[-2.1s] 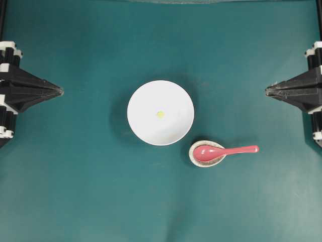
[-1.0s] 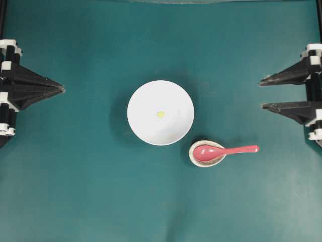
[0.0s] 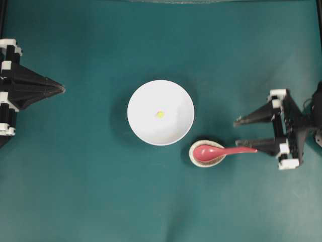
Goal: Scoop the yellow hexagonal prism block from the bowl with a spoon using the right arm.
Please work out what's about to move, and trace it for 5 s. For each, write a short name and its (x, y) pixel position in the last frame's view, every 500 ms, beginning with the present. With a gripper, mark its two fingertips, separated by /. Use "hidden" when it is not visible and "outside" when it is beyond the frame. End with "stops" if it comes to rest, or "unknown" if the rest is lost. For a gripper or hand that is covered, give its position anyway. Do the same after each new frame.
red ceramic spoon: (223, 152) (223, 152) (223, 152) (223, 152) (223, 152) (223, 152) (220, 149) (216, 143) (202, 125) (187, 110) (181, 108)
robot's right gripper: (242, 150)/(237, 118) (236, 166)/(231, 136) (238, 163)/(234, 134) (237, 164)/(233, 135) (235, 163)/(232, 136) (231, 160)/(229, 137) (228, 158)/(227, 140) (224, 150)/(223, 132) (208, 131)/(208, 113) (196, 114)/(199, 96) (187, 116)/(191, 99)

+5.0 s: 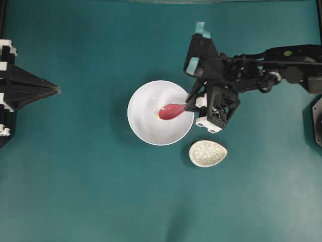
red ceramic spoon: (181, 108) (181, 110) (182, 112) (179, 112) (172, 110) (165, 106) (162, 102) (163, 100) (164, 98) (165, 96) (165, 93)
yellow hexagonal block: (160, 114) (160, 114) (159, 114) (156, 113) (149, 111) (142, 107) (139, 103) (139, 101) (140, 99) (141, 97) (141, 92)
robot's right gripper: (187, 115)/(191, 99) (188, 118)/(192, 102) (189, 121)/(192, 105) (182, 119)/(186, 103) (172, 114)/(176, 98) (165, 108)/(169, 93) (161, 105)/(166, 89) (161, 104)/(166, 88) (168, 107)/(172, 91) (170, 102)/(174, 85) (168, 99)/(172, 82)

